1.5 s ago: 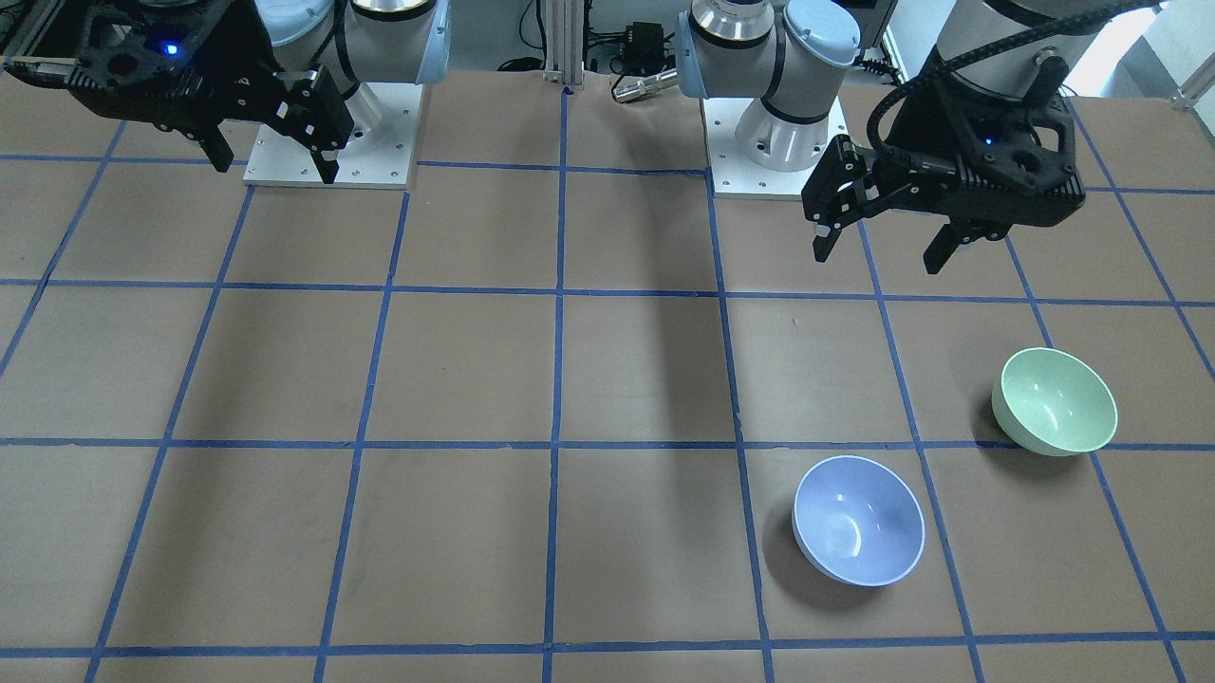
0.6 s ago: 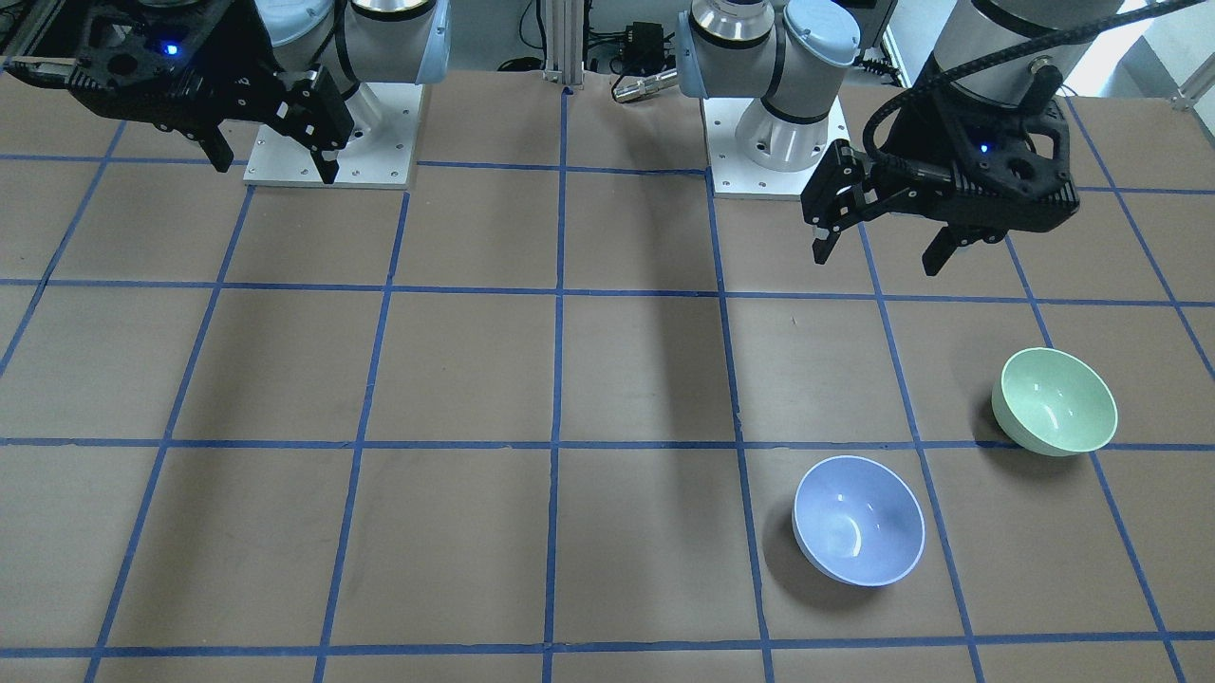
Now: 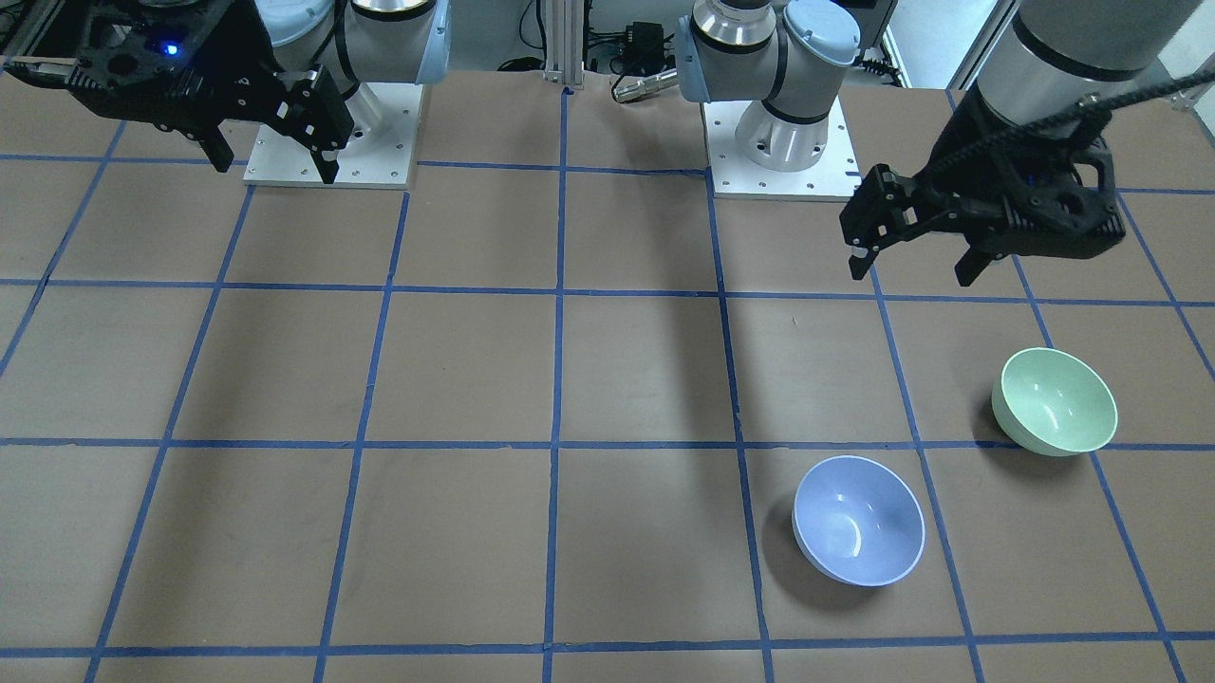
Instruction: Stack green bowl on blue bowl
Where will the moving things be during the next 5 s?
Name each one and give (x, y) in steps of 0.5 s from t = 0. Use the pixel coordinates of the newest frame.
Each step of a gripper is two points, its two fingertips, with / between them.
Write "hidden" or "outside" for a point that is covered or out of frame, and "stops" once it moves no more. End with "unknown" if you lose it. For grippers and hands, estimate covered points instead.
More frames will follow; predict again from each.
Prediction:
robot's left gripper: (954, 279)/(858, 273) (1011, 309)/(925, 312) (1093, 324)/(1013, 326) (1158, 346)/(1083, 339) (1185, 379)/(1113, 367) (1170, 409)/(1103, 395) (1148, 420)/(1087, 406) (1119, 415)/(1063, 403) (1102, 414)/(1055, 404) (1075, 413)/(1068, 411) (1077, 413)/(1070, 411)

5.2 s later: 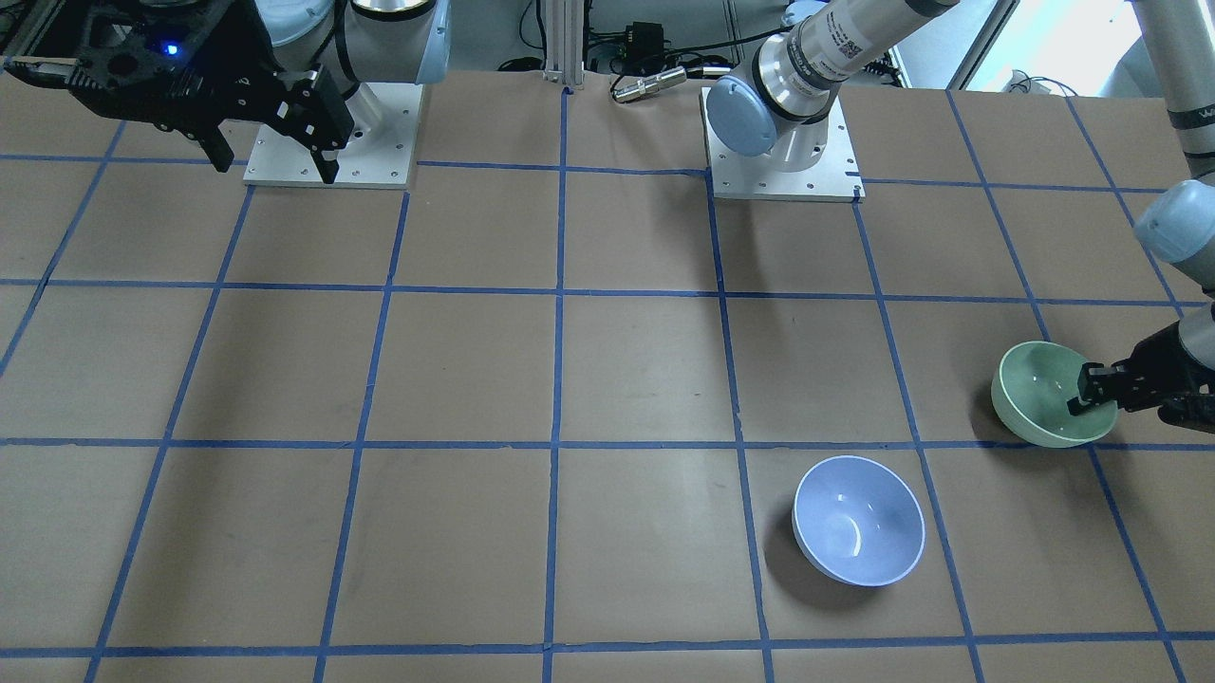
green bowl: (1054, 395) (1050, 389) (1029, 398) (998, 414) (965, 433) (915, 466) (908, 485) (895, 498) (879, 507) (864, 517) (862, 518)
robot's left gripper: (1077, 412)/(1070, 410) (1077, 407)/(1071, 405) (1076, 388)/(1071, 388) (1051, 399)/(1046, 399) (982, 435)/(977, 435) (941, 467)/(936, 467) (935, 488)/(929, 488) (921, 495)/(916, 495) (927, 503)/(912, 503) (965, 481)/(906, 480) (939, 425)/(856, 415)

